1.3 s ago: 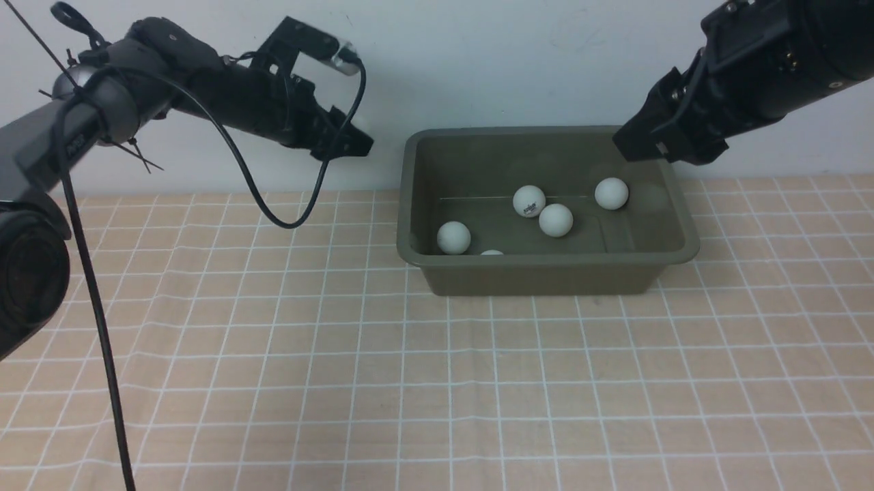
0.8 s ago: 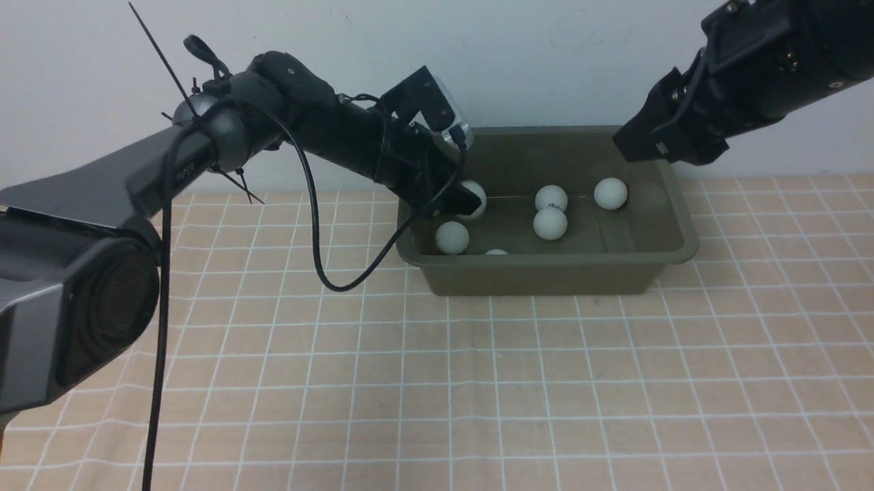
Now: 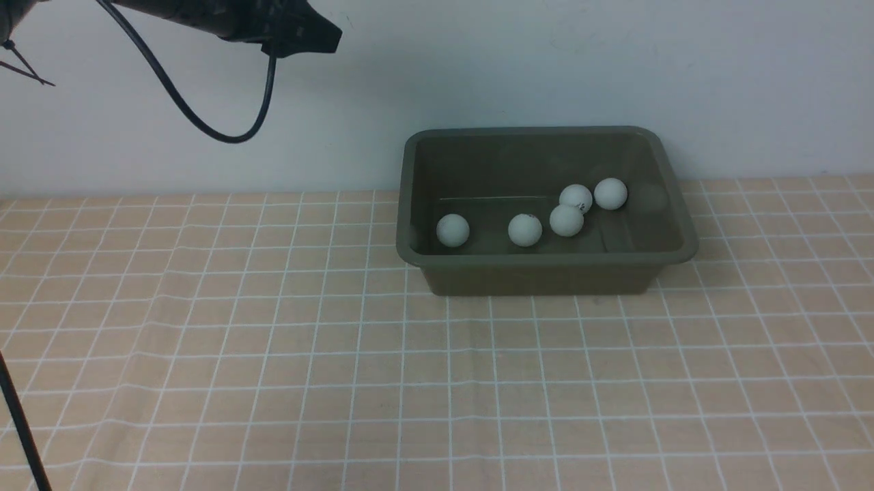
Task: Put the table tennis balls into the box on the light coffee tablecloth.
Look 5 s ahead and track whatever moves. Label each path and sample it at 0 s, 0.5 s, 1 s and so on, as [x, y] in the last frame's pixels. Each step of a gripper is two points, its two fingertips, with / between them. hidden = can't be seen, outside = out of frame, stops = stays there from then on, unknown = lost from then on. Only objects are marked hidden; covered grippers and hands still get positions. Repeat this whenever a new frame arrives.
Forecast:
white table tennis ball: [576, 199] [562, 200] [551, 200] stops
robot's left gripper: [302, 24]/[333, 40] [332, 15]/[360, 25] [340, 19]/[366, 29] [351, 2]/[377, 11] [361, 1]/[386, 11] outside/[505, 9] outside outside outside outside outside
robot's right gripper: outside outside [843, 347]/outside outside outside stops

